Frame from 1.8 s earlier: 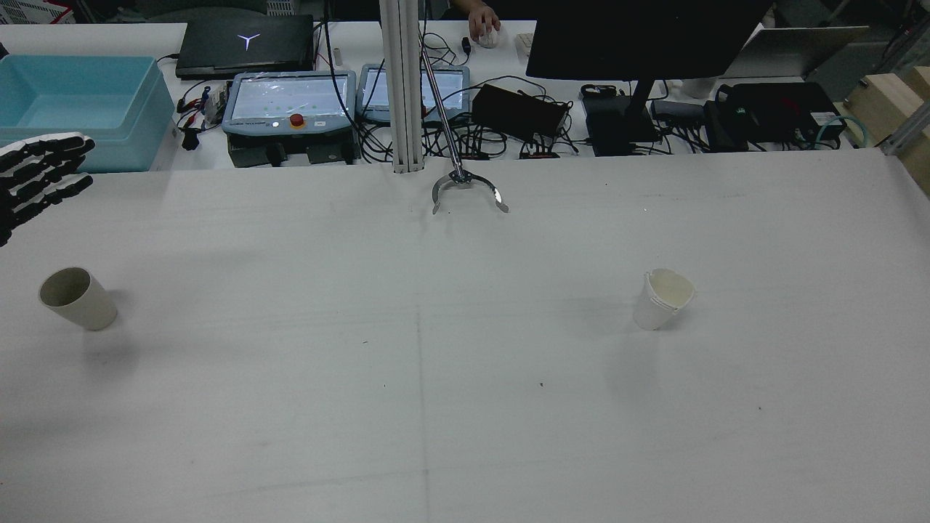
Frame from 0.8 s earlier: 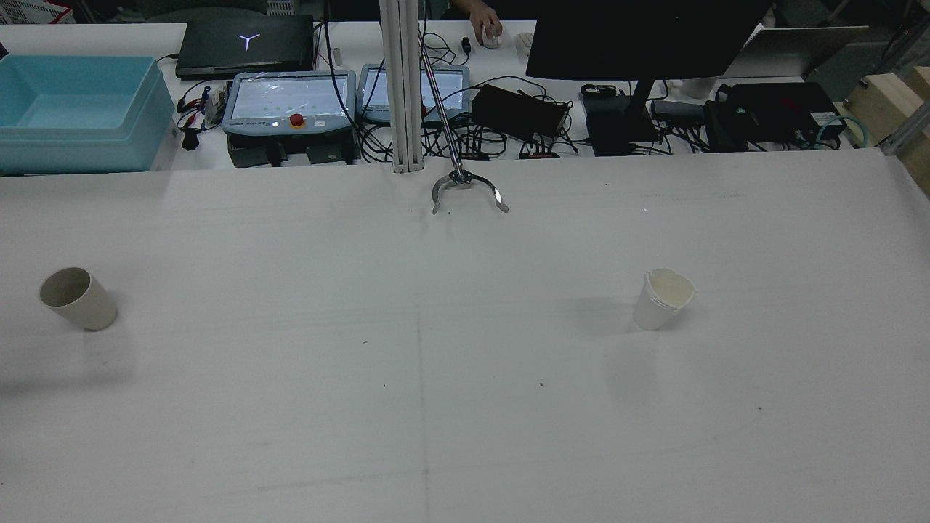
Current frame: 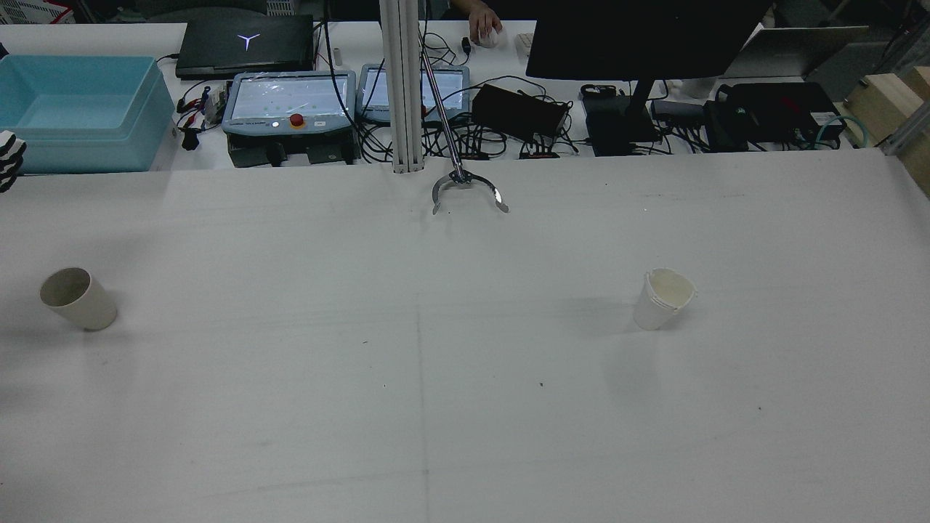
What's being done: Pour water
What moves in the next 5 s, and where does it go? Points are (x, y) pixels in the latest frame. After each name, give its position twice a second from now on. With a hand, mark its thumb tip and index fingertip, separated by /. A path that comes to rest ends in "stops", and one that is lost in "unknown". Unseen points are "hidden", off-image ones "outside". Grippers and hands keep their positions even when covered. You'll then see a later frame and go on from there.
left robot hand: (0, 240)/(13, 134) (0, 283)/(9, 178) (0, 312)/(9, 202) (9, 326)/(18, 210) (34, 326)/(47, 212) (54, 324)/(66, 211) (66, 328)/(78, 217) (76, 334)/(89, 225) (86, 346)/(105, 238) (90, 340)/(108, 261) (92, 332)/(110, 285)

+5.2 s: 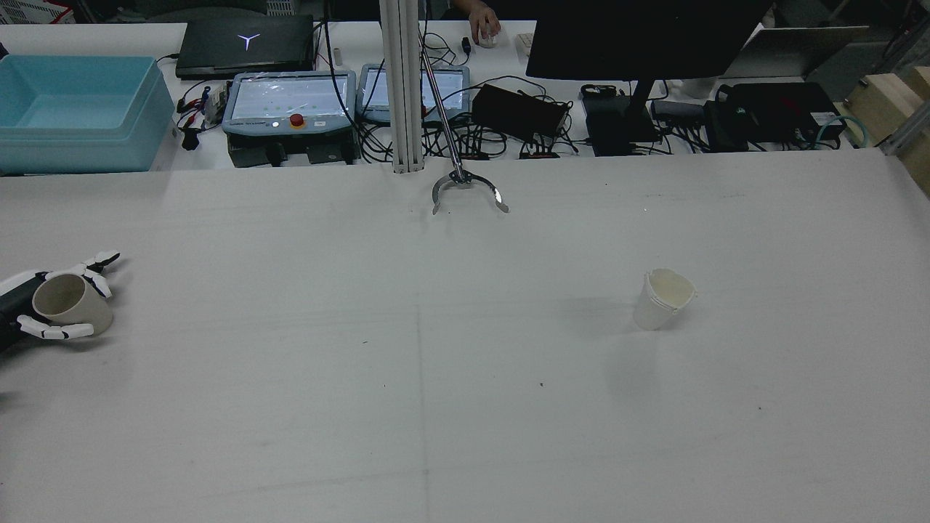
beige paper cup: (73, 304) (48, 283) (24, 259) (7, 260) (5, 261) (3, 262) (1, 266) (0, 273) stops
left robot hand: (93, 328)/(110, 295) (75, 303)/(87, 276) (47, 281)/(62, 250) (20, 280)/(35, 247) (12, 279)/(27, 245) (4, 278)/(20, 244) (0, 277)/(12, 242) (0, 275)/(3, 241) stops
right robot hand: outside outside outside outside outside outside (828, 196)/(812, 141) (758, 210)/(764, 141) (719, 233)/(731, 158) (711, 264)/(716, 187) (685, 292)/(692, 215)

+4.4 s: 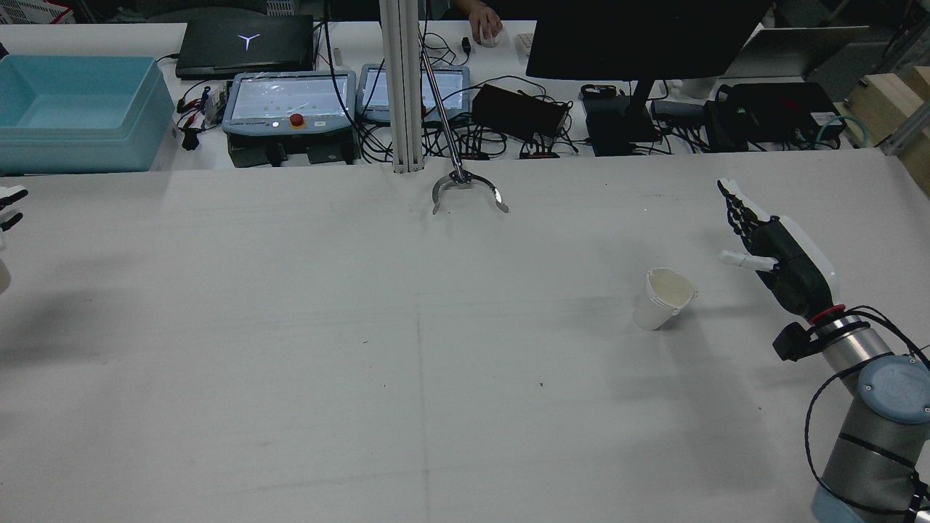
right robot hand: (719, 256)/(724, 179) (686, 292)/(693, 214) (684, 293)/(690, 218) (683, 294)/(686, 222) (682, 295)/(683, 225) (679, 295)/(680, 223) (663, 306)/(676, 231) (659, 315)/(673, 239) (655, 321)/(669, 244) (649, 321)/(664, 244) (644, 321)/(659, 244)
human hand: (501, 29)/(488, 38) (501, 29)/(488, 37) (495, 24)/(485, 33) (489, 20)/(481, 29) stops

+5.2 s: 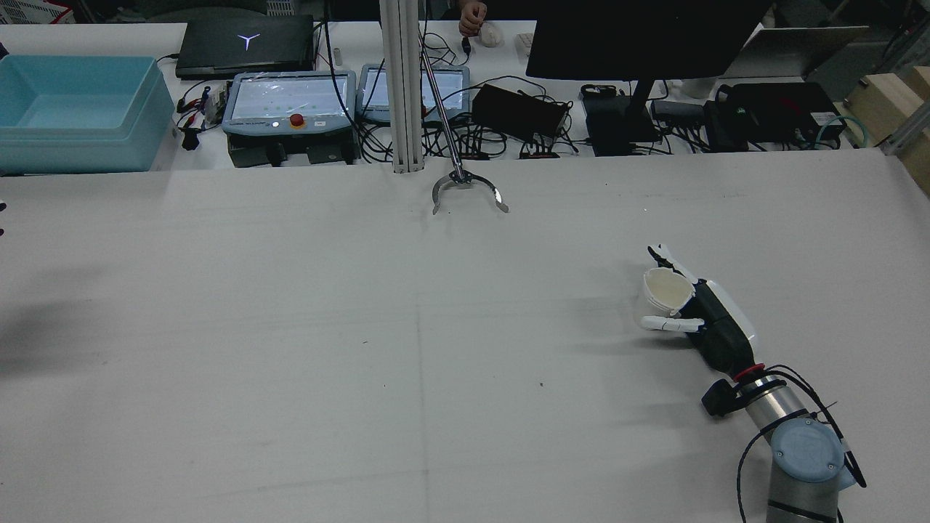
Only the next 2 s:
beige paper cup: hidden hidden hidden (13, 250) (236, 241)
white paper cup: (661, 298) (663, 300) (672, 303) (674, 293) (693, 271)
left robot hand: (0, 292)/(0, 260) (0, 292)/(0, 260) (0, 292)/(0, 260) (29, 275)/(45, 240) (259, 275)/(278, 243)
right robot hand: (642, 321)/(657, 244) (642, 315)/(636, 270) (638, 315)/(653, 281) (637, 302)/(655, 272) (654, 278)/(673, 248)

